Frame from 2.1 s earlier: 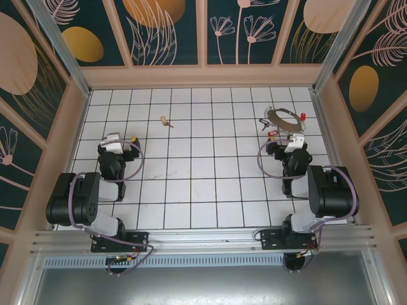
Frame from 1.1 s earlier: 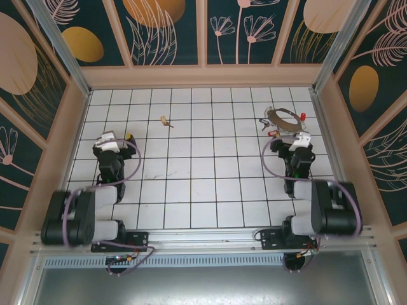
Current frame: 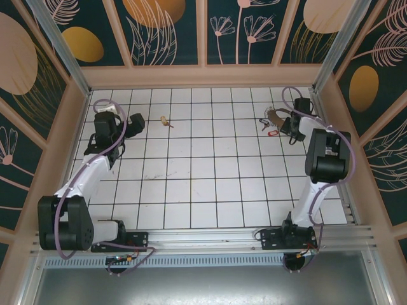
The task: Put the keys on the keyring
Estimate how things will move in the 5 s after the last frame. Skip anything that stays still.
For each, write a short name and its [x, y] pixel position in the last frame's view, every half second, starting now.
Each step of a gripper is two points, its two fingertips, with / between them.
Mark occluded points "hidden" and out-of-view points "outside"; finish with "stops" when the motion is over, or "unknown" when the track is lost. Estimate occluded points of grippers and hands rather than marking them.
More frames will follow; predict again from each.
large metal keyring with red handle: [284, 120] [280, 117] [264, 129] [233, 152] [235, 156] [240, 155] [240, 152] [234, 154] [224, 174] stops
robot's left gripper: [118, 125]/[138, 117] [119, 128]/[139, 120] [119, 128]/[139, 120] [120, 130]/[139, 122] [121, 131]/[140, 123] [122, 133]/[141, 124] [122, 133]/[141, 125] [123, 134]/[142, 126] stops
robot's right gripper: [286, 130]/[295, 135] [286, 125]/[294, 128] [266, 144]/[272, 145] [244, 162]/[254, 161] [217, 159]/[229, 156] [246, 167]/[260, 164] [222, 148]/[235, 147] [210, 157]/[221, 155] [212, 177]/[222, 172] [214, 190]/[220, 188] [206, 190]/[211, 187]

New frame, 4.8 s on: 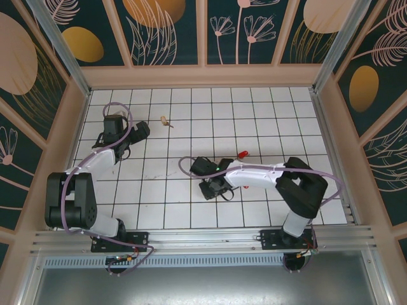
robot's left gripper: [125, 136]/[144, 127] [125, 136]/[144, 127] [125, 136]/[144, 127] [126, 137]/[144, 128] [126, 138]/[145, 130] [127, 138]/[145, 130] [127, 138]/[145, 130] [127, 138]/[145, 130] [143, 127]/[158, 125] [191, 145]/[196, 168] [206, 158]/[207, 176]
robot's right gripper: [208, 193]/[215, 190] [208, 190]/[212, 187] [215, 188]/[217, 186] [219, 185]/[222, 184] [211, 188]/[214, 186] [216, 189]/[219, 187] [218, 184]/[222, 182] [221, 183]/[223, 182] [222, 173]/[222, 173] [221, 166]/[221, 166] [217, 170]/[217, 170]

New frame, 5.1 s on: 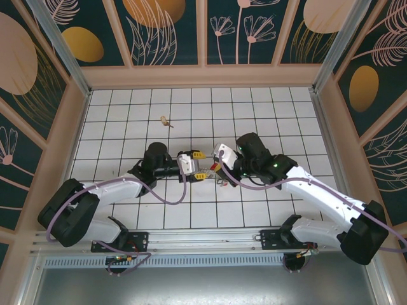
large metal keyring with red handle: [226, 171] [225, 170] [224, 168] [218, 154] [214, 143] [215, 140] [217, 141] stops
robot's left gripper: [206, 158]/[207, 173] [208, 160]/[210, 172] [209, 167]/[209, 169] [208, 156]/[209, 158] [202, 142]/[203, 145] [202, 144]/[204, 146] [204, 145]/[205, 147] stops
robot's right gripper: [216, 170]/[216, 170] [216, 169]/[216, 169] [217, 167]/[217, 167] [218, 163]/[223, 156] [220, 162]/[225, 155] [211, 157]/[215, 149] [210, 154]/[213, 148] [210, 153]/[212, 148] [210, 152]/[212, 147] [208, 149]/[210, 145] [209, 145]/[209, 145]

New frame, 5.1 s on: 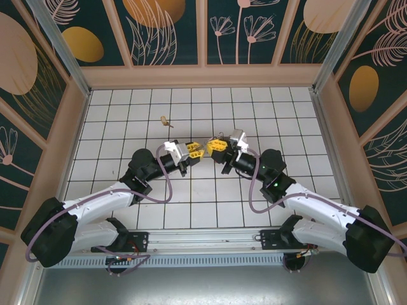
large metal keyring with red handle: [218, 143] [199, 164] [197, 170] [199, 172] [200, 174] stops
robot's left gripper: [203, 147]/[205, 150] [192, 143]/[201, 162] [189, 151]/[196, 172] [196, 154]/[198, 160] [202, 157]/[203, 162] [202, 161]/[203, 161] [199, 162]/[199, 162] [199, 161]/[200, 162] [200, 161]/[200, 161] [197, 157]/[199, 164] [198, 157]/[200, 164]
robot's right gripper: [208, 144]/[208, 144] [205, 148]/[205, 148] [208, 152]/[208, 152] [207, 159]/[207, 159] [206, 161]/[206, 161] [205, 161]/[205, 161] [206, 163]/[207, 157] [204, 164]/[205, 158] [203, 161]/[203, 161] stops

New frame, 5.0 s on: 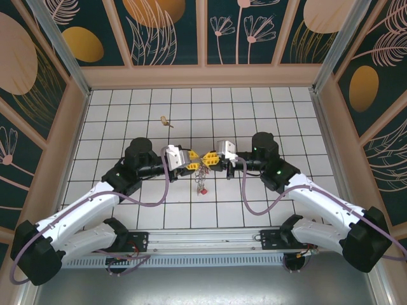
large metal keyring with red handle: [202, 173] [202, 176] [201, 170] [184, 161] [158, 150] [136, 144] [129, 140] [130, 140] [132, 143] [145, 148] [158, 153]
key with yellow tag: [166, 122] [166, 122] [166, 122] [166, 122] [166, 122] [166, 122] hidden hidden hidden hidden [192, 139]
robot's left gripper: [198, 157]/[200, 164] [201, 160]/[201, 163] [200, 161]/[200, 161] [186, 149]/[187, 149] [152, 141]/[152, 141] [115, 130]/[116, 131] [113, 127]/[114, 127] [115, 126]/[116, 126] [118, 130]/[119, 130] [126, 132]/[127, 132] [149, 140]/[149, 140]
robot's right gripper: [203, 161]/[203, 161] [203, 162]/[203, 162] [203, 163]/[204, 158] [207, 160]/[210, 148] [198, 138]/[205, 129] [172, 113]/[180, 110] [161, 122]/[170, 121] [165, 122]/[171, 122] [168, 121]/[168, 121] [171, 127]/[171, 127] [186, 133]/[186, 133]

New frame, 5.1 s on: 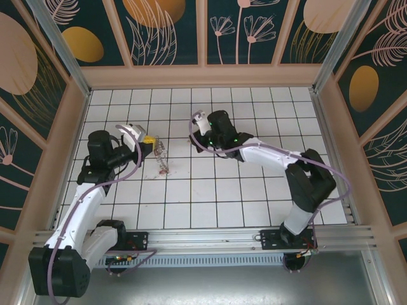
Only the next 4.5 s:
key with yellow tag: [192, 139] hidden [205, 186] [198, 184] [196, 184] [196, 184] [197, 184] [199, 182] stops
robot's right gripper: [191, 137]/[191, 137] [215, 153]/[215, 153] [207, 181]/[207, 180] [200, 179]/[201, 178] [206, 177]/[209, 170] [199, 184]/[203, 176] [199, 187]/[203, 179] [198, 182]/[200, 178] [196, 181]/[199, 176] [197, 182]/[198, 181]

